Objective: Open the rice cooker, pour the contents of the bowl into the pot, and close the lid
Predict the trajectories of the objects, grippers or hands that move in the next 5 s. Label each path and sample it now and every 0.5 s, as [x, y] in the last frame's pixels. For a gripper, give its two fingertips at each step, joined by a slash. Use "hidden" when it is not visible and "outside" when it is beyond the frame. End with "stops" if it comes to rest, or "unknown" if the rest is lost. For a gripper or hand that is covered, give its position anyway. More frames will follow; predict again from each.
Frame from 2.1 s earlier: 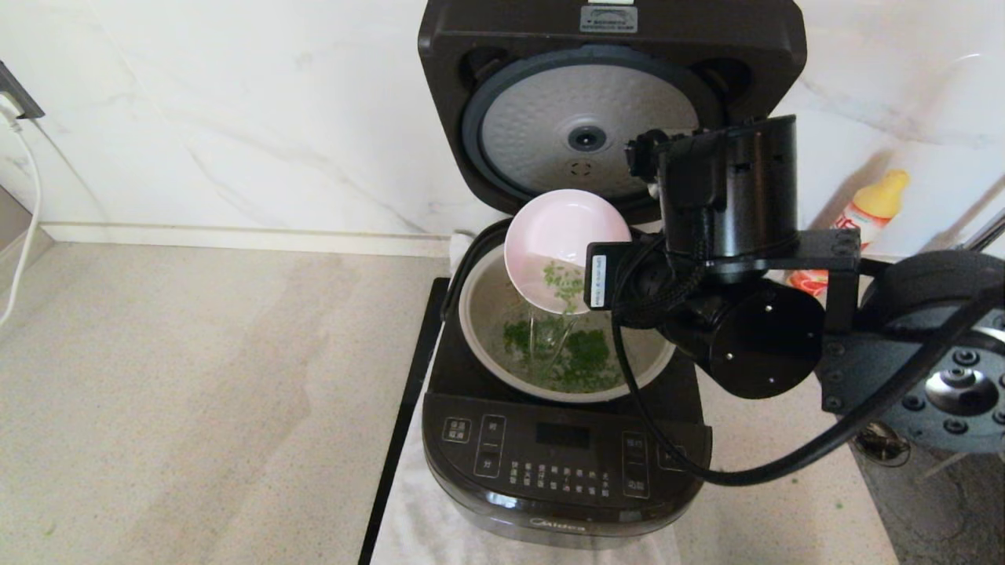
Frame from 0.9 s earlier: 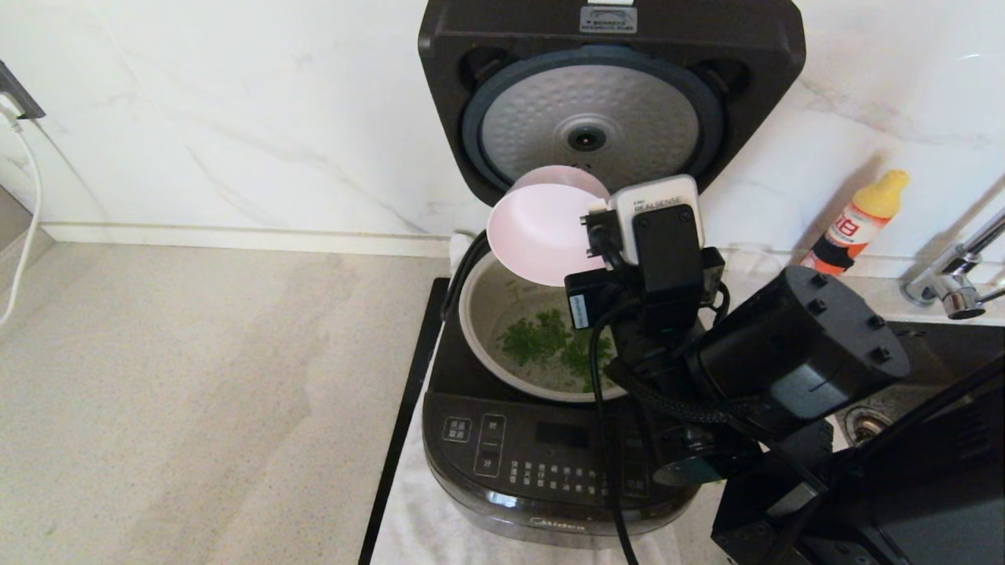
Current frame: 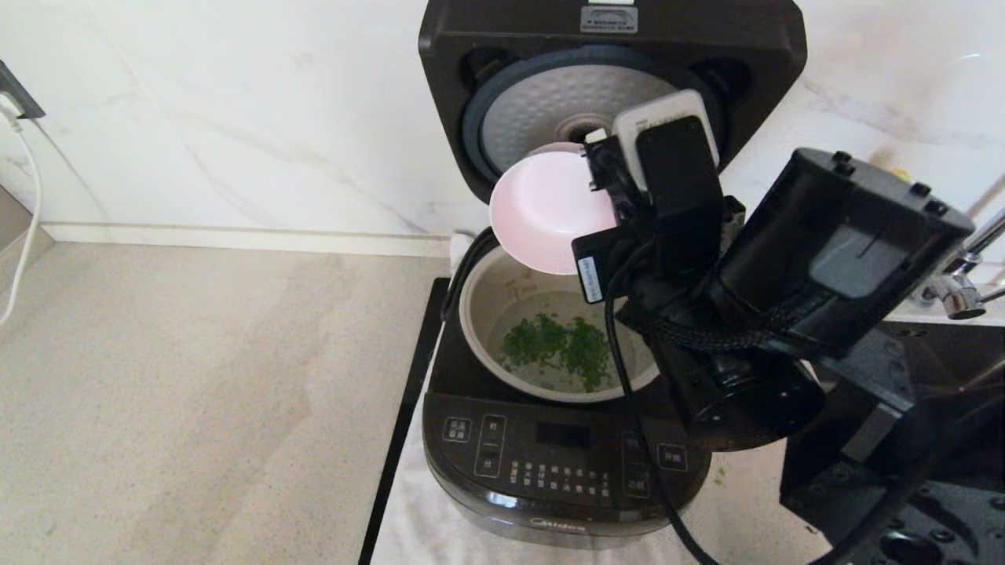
pink bowl: [556, 209] [621, 257] [846, 361] [862, 436] [859, 490] [812, 483] [789, 467] stops
robot's right gripper: [623, 190]/[625, 189] [676, 220]/[678, 219] [891, 326]/[893, 326] [981, 439]/[982, 439] [899, 491]/[901, 492] [844, 479]/[845, 479] [822, 467]/[823, 468] [800, 459]/[830, 468] [809, 416]/[870, 439] [863, 460]/[912, 477] outside

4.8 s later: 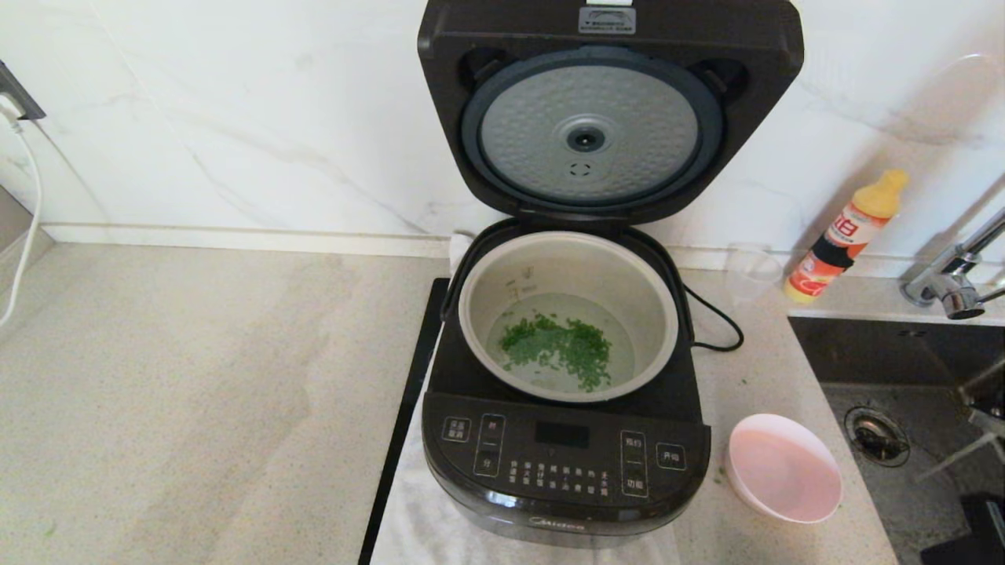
blue bowl: hidden hidden hidden hidden hidden hidden [795, 563] hidden hidden hidden [982, 416]
robot's right gripper: [929, 549]/[931, 549] outside outside outside outside outside outside outside outside [988, 490]/[991, 491] outside

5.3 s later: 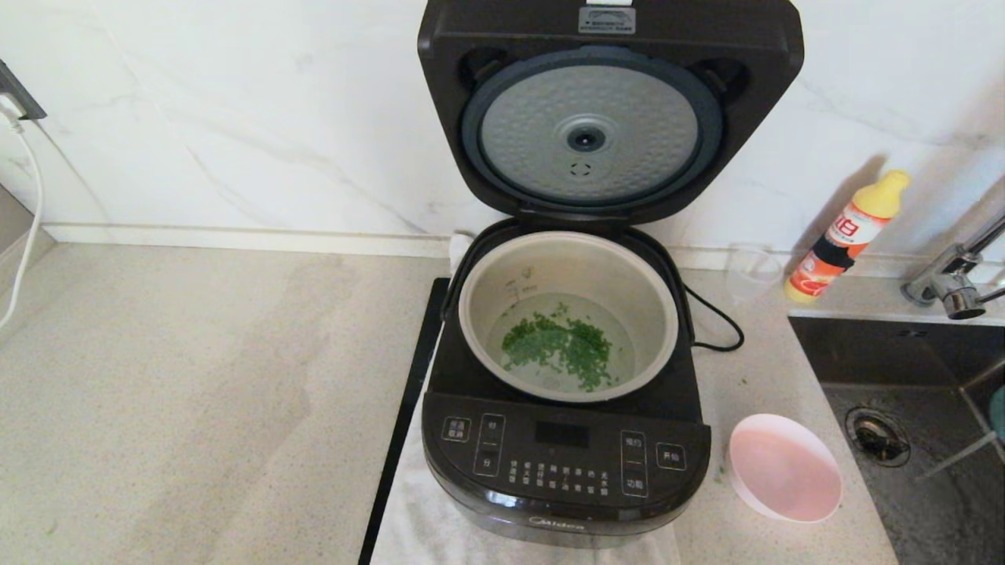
blue bowl: [1003, 421] hidden hidden hidden hidden hidden hidden hidden hidden [968, 358] [910, 346]
robot's right gripper: outside outside outside outside outside outside outside outside outside outside [952, 368]/[954, 370]

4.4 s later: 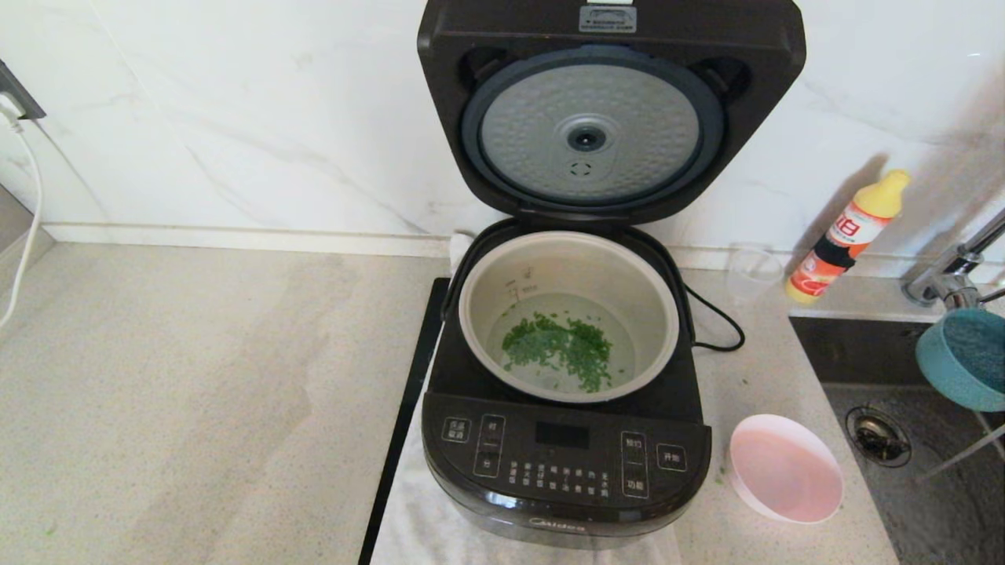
blue bowl: [980, 361] [922, 348] [861, 346] [797, 360] [740, 371] [699, 375] [663, 368] [634, 348] [605, 327] [582, 308] [569, 298]
robot's right gripper: outside [963, 372]/[965, 373] [909, 363]/[911, 364] [844, 367]/[847, 367] [779, 375]/[781, 376] [742, 374]/[745, 375] [706, 375]/[709, 375] [666, 356]/[668, 356] [641, 334]/[643, 335] [625, 316]/[627, 316] [606, 307]/[608, 307]

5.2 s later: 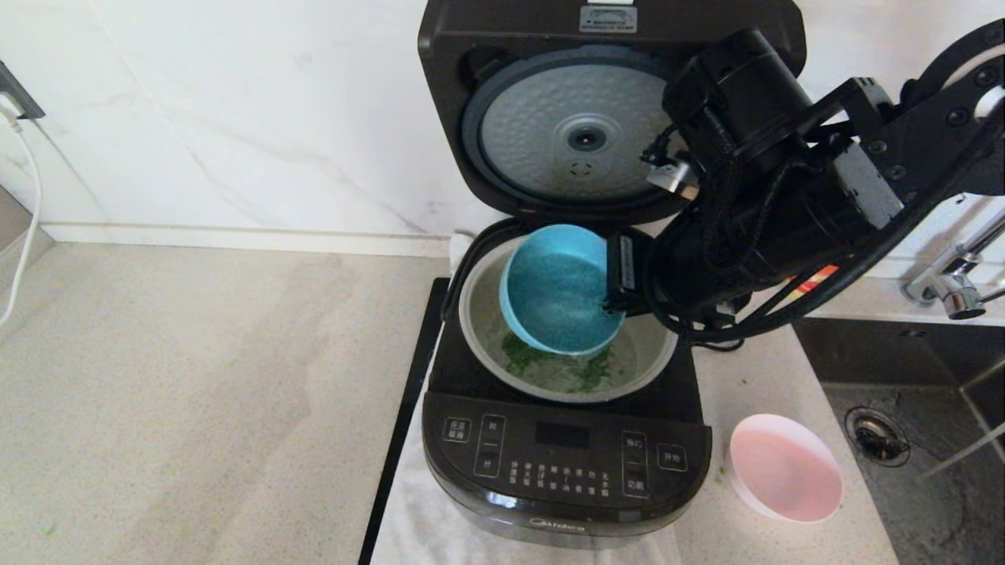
blue bowl: [565, 290] [561, 266] [562, 231] [567, 220] [572, 215] [573, 214] [580, 212] [584, 209] [584, 203] [582, 198] [592, 197]
robot's right gripper: [603, 297]/[605, 298] [598, 275]/[600, 275] [598, 243]/[600, 243] [603, 226]/[604, 227] [614, 226]/[616, 227] [616, 222]/[618, 222] [629, 214]/[631, 215] [629, 212]/[631, 212] [635, 197]/[637, 197] [629, 201]/[631, 201] [640, 195]/[642, 195]

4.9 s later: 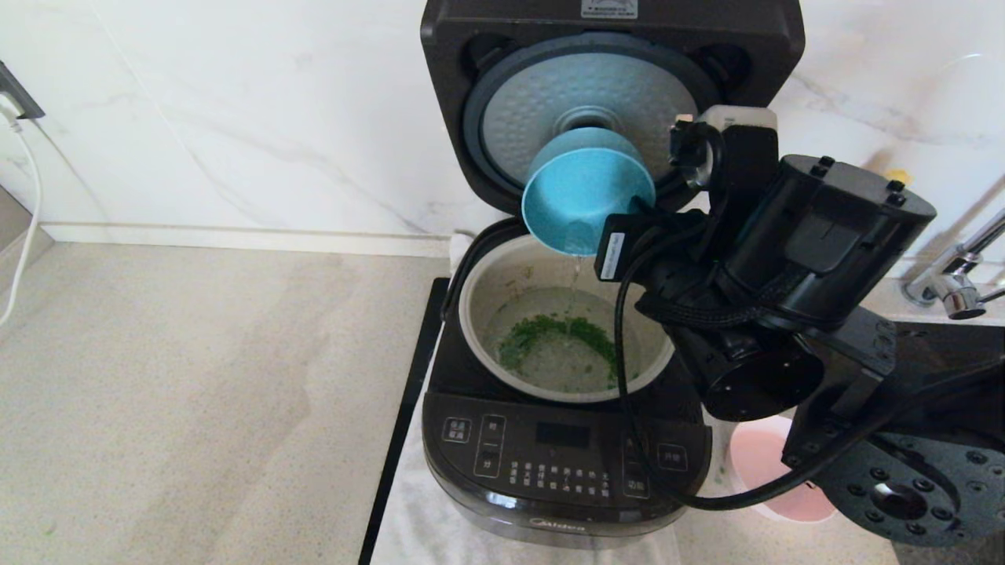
blue bowl: [587, 193] [624, 226] [689, 265] [885, 387] [974, 563] hidden hidden hidden hidden hidden hidden
robot's right gripper: [638, 194]/[640, 194] [655, 210]/[658, 210] [732, 244]/[734, 244] [986, 356]/[989, 356] outside outside outside outside outside outside outside

